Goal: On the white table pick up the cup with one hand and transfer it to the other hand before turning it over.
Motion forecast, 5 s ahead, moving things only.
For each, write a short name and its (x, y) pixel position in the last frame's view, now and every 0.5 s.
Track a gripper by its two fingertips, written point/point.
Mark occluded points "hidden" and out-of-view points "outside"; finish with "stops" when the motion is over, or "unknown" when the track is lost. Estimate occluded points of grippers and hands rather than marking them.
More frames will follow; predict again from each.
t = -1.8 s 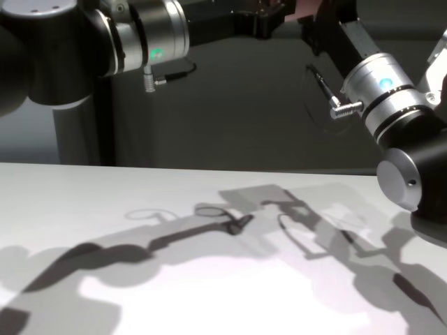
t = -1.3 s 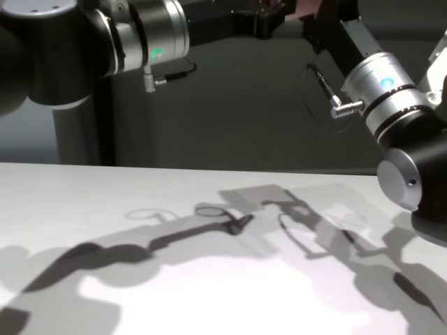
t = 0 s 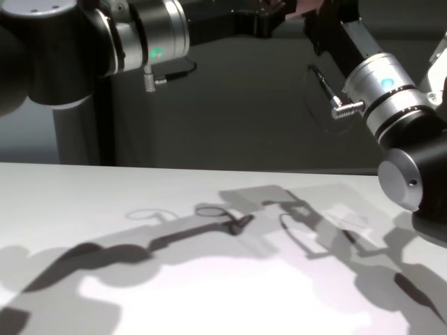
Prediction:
robot's left gripper: outside outside outside outside outside/(288, 13) (204, 11)/(246, 27) (138, 30)/(187, 43) (89, 48)/(144, 59) (76, 69)/(134, 75) (83, 97)/(142, 100) (82, 124)/(140, 129)

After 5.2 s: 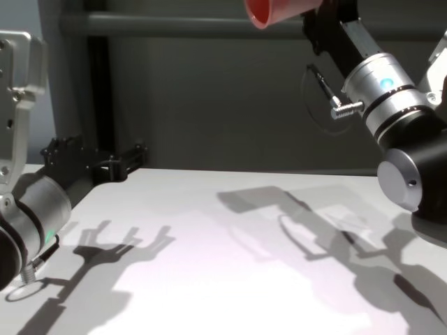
pink plastic cup: (284, 2) (284, 2) (287, 7) (287, 39) (261, 90) (248, 136) (247, 147) (246, 161) (245, 176) (244, 190) (246, 201)
robot's right gripper: outside outside outside/(310, 2) outside/(305, 25) (257, 48)/(280, 63) (233, 95)/(260, 95) (225, 118)/(253, 110) (226, 127)/(254, 117) (226, 142)/(255, 131) (223, 160)/(252, 149) (222, 171)/(251, 159)

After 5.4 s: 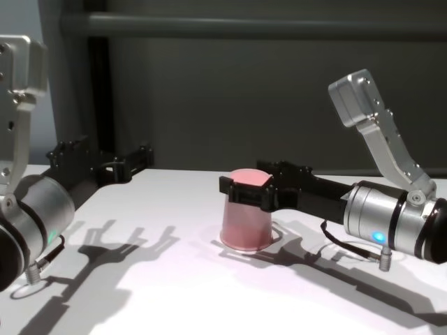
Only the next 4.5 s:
robot's right gripper: (220, 173)/(253, 159) (219, 150)/(257, 137) (243, 114)/(287, 102) (287, 102)/(337, 92) (319, 107)/(374, 97) (339, 114)/(397, 104) (354, 117)/(414, 108) (362, 118)/(423, 110) stops

